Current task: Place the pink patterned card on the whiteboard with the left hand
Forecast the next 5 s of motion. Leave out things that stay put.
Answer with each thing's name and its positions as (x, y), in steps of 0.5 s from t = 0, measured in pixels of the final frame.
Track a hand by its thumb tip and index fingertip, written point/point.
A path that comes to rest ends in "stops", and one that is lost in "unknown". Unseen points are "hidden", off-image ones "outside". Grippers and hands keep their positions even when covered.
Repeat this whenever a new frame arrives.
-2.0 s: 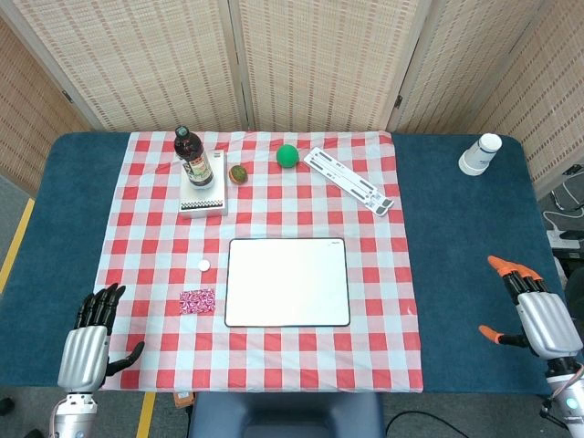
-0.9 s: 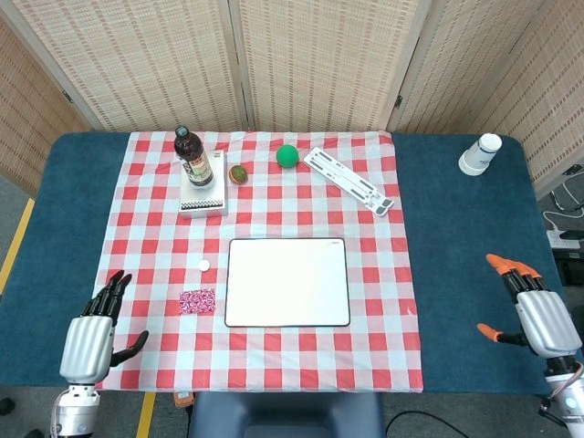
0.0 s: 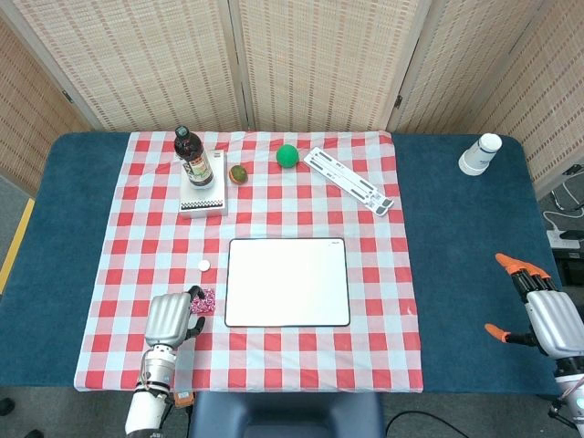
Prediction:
pink patterned card: (197, 301) (197, 301) (197, 301) (197, 301) (197, 301) (197, 300) (211, 294) (244, 287) (276, 284) stops
left robot hand: (203, 318)/(203, 296) (202, 314)/(201, 290) (203, 315)/(201, 284) (200, 314)/(199, 284) (199, 313)/(198, 285) (198, 312)/(196, 286) (210, 307)/(209, 281) (241, 300)/(243, 273) (272, 293)/(279, 266) (276, 291)/(280, 256) (262, 284)/(261, 243)
right robot hand: (485, 326)/(496, 255) (485, 327)/(495, 256) (486, 326)/(497, 255) (487, 325)/(499, 255) (487, 325)/(499, 254) (488, 324)/(500, 254) (489, 324)/(501, 254) (493, 323)/(507, 253) (499, 322)/(516, 251) stops

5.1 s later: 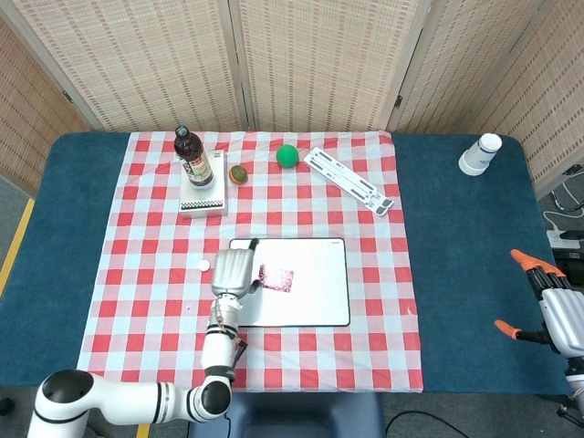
small white round magnet: (203, 266) (203, 266) (203, 266) (203, 266) (203, 266) (214, 266) (241, 269) (267, 276) (276, 277) stops
left robot hand: (258, 282)/(256, 240) (206, 275)/(205, 251) (208, 272)/(207, 255) (207, 272)/(206, 255) (207, 272)/(205, 256) (217, 273)/(216, 257) (243, 277)/(243, 260) (268, 284)/(269, 267) (278, 285)/(280, 268) (281, 286)/(283, 269) (278, 287)/(279, 265)

